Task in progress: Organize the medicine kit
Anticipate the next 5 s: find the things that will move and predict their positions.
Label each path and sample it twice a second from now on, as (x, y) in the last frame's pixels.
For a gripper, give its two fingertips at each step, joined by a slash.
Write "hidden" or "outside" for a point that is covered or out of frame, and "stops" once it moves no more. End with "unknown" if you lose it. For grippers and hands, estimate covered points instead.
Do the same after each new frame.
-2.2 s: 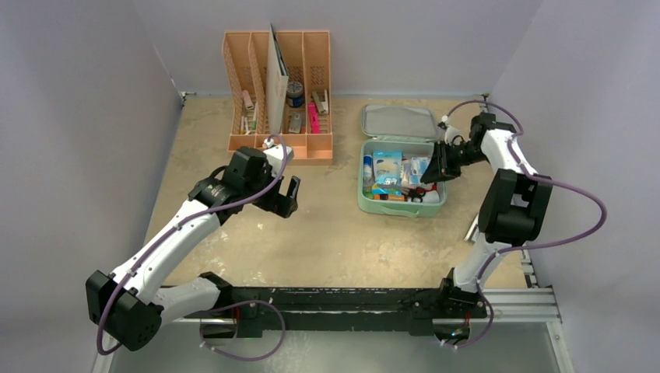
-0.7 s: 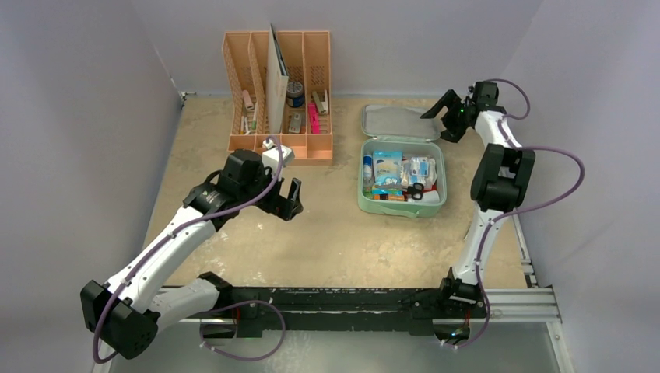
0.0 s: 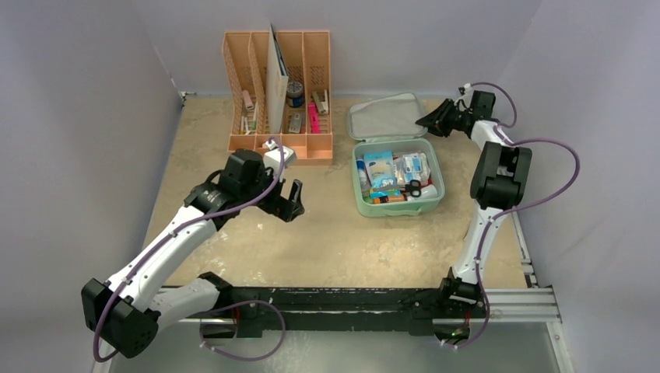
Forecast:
mint green medicine kit case: (394, 158) (392, 147) (392, 145) (392, 143) (392, 145) (392, 147) (391, 148) (391, 148) (391, 150) (391, 151) (391, 160)
robot's left gripper: (279, 195)/(304, 210) (282, 191)/(306, 205) (292, 171)/(318, 180) (293, 139)/(317, 137) (305, 98)/(327, 100) (324, 90)/(339, 96) (315, 91)/(335, 96) (319, 87)/(343, 94) (330, 92)/(350, 96) (340, 92)/(353, 95) (344, 99)/(354, 103)

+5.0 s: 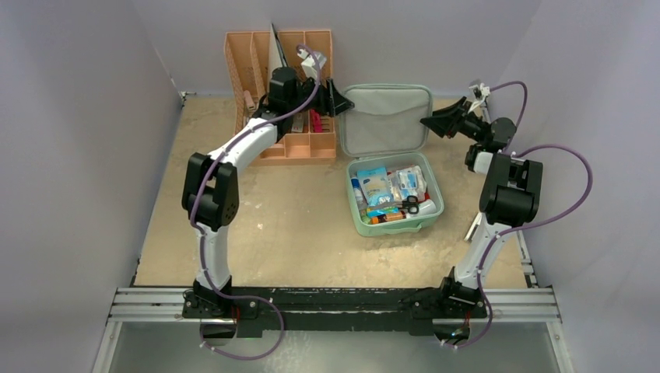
mint green medicine kit case: (391, 161) (391, 162) (392, 166) (395, 179) (395, 190) (395, 193) (394, 193) (390, 194) (385, 195) (382, 196) (384, 200)
robot's left gripper: (344, 100)/(354, 104) (347, 96)/(358, 103) (353, 101)/(363, 110) (355, 113)/(364, 125) (340, 125)/(351, 141) (318, 156)/(337, 170) (311, 163)/(333, 174) (321, 168)/(340, 174) (330, 163)/(347, 169) (334, 172)/(348, 177) (336, 184)/(348, 189)
robot's right gripper: (421, 119)/(423, 115) (423, 114)/(427, 108) (435, 91)/(440, 81) (450, 68)/(462, 66) (456, 107)/(469, 114) (426, 164)/(445, 172) (420, 169)/(433, 174) (410, 165)/(420, 165) (403, 168)/(416, 166) (404, 164)/(423, 172) (416, 197)/(432, 209)

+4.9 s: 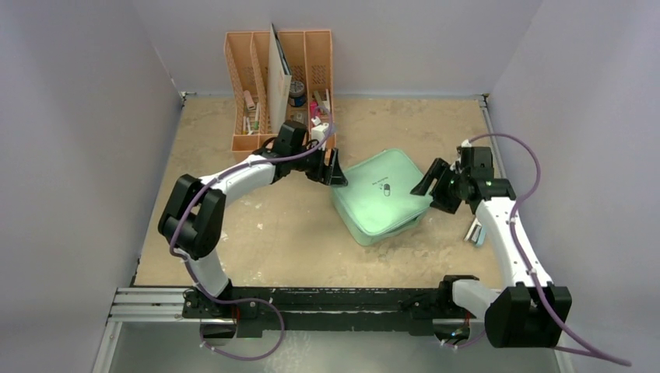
mint green medicine kit case: (382, 197) (389, 207) (387, 208) (379, 206) (376, 205) (377, 205) (377, 206) (379, 205) (377, 206) (372, 208) (370, 210)
robot's left gripper: (335, 178)/(348, 183) (343, 209)/(354, 215) (331, 205)/(346, 213) (323, 197)/(330, 216) (329, 197)/(327, 215) (332, 197)/(330, 215) (331, 209)/(331, 213) (327, 213)/(327, 214) (325, 222)/(325, 223) (325, 233)/(325, 234) (324, 237)/(324, 238)
robot's right gripper: (412, 191)/(430, 202) (421, 206)/(435, 218) (414, 204)/(428, 212) (403, 198)/(417, 204) (403, 197)/(417, 203) (402, 201)/(416, 208) (402, 202)/(416, 209) (399, 218)/(415, 228) (394, 234)/(404, 242) (397, 235)/(403, 241) (399, 228)/(411, 238)

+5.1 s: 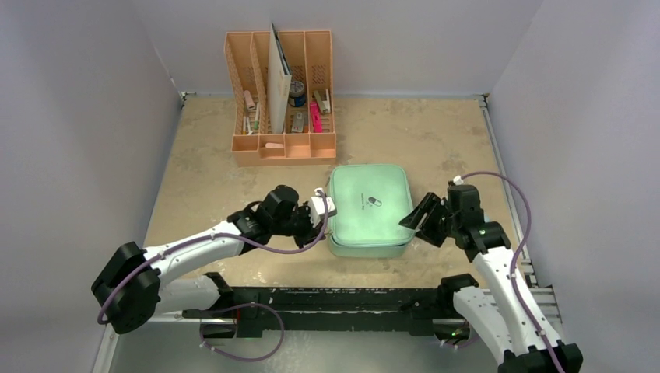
mint green medicine kit case: (370, 210) (371, 210) (372, 213) (373, 216) (362, 219) (343, 223) (331, 228) (331, 228) (331, 228) (322, 220) (312, 212)
robot's left gripper: (325, 235)/(326, 236) (327, 237)/(328, 238) (334, 251)/(335, 252) (333, 234)/(340, 251) (311, 188)/(330, 204) (273, 195)/(301, 205) (269, 207)/(297, 212) (279, 202)/(304, 213) (283, 224)/(306, 228) (283, 217)/(306, 220) (284, 208)/(306, 211)
robot's right gripper: (401, 222)/(414, 232) (403, 218)/(418, 227) (403, 209)/(423, 220) (392, 194)/(409, 200) (383, 190)/(395, 193) (341, 189)/(351, 189) (336, 174)/(357, 175) (369, 209)/(393, 217) (363, 221)/(380, 232) (346, 201)/(364, 208) (345, 191)/(365, 194)

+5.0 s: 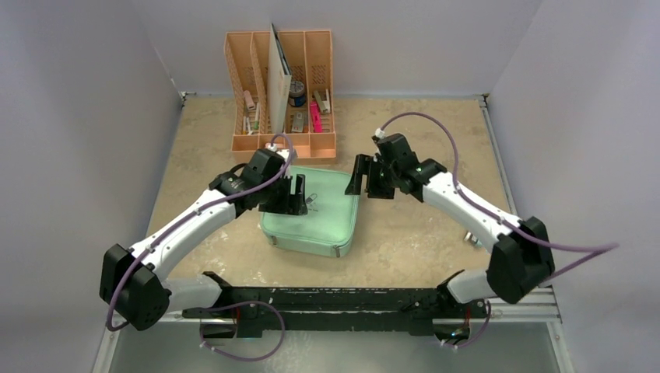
robot's left gripper: (284, 208)/(306, 211) (289, 214)/(309, 216) (288, 220)/(308, 223) (288, 220)/(307, 222) (286, 220)/(304, 223) (285, 221)/(304, 224) (263, 210)/(288, 207) (252, 229)/(271, 215) (277, 235)/(288, 223) (282, 238)/(286, 232) (283, 237)/(285, 235)
robot's right gripper: (346, 193)/(366, 195) (343, 242)/(355, 240) (333, 256)/(344, 252) (332, 255)/(339, 254) (344, 254)/(344, 254) (356, 251)/(356, 251) (342, 253)/(342, 253) (309, 257)/(309, 257) (309, 259)/(309, 259) (309, 260)/(309, 260) (328, 253)/(328, 253)

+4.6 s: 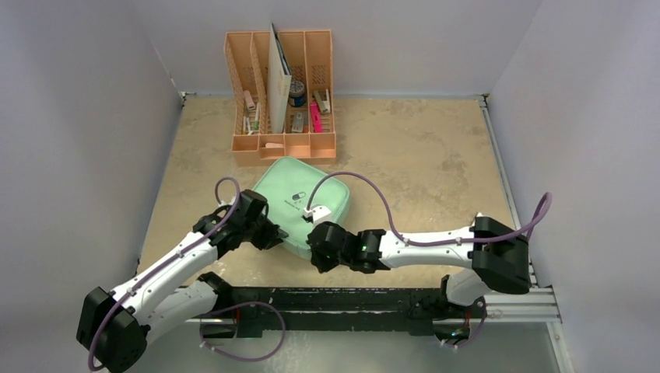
mint green medicine kit case: (300, 208) (300, 208) (299, 207) (301, 209) (312, 216) (322, 222) (323, 226) (312, 221) (302, 217) stops
robot's left gripper: (282, 237)/(284, 235) (283, 237)/(285, 235) (281, 237)/(283, 235) (279, 237)/(280, 236) (288, 235)/(290, 234) (295, 240)/(296, 240) (300, 228)/(300, 228) (278, 219)/(292, 216) (249, 218)/(272, 206) (257, 243)/(275, 227) (269, 247)/(282, 233)
robot's right gripper: (313, 260)/(313, 260) (329, 249)/(329, 249) (341, 230)/(341, 230) (355, 220)/(355, 220) (382, 239)/(382, 239) (377, 254)/(377, 254) (365, 266)/(365, 266) (346, 267)/(346, 267) (322, 266)/(322, 266) (313, 262)/(313, 262) (313, 264)/(313, 264)

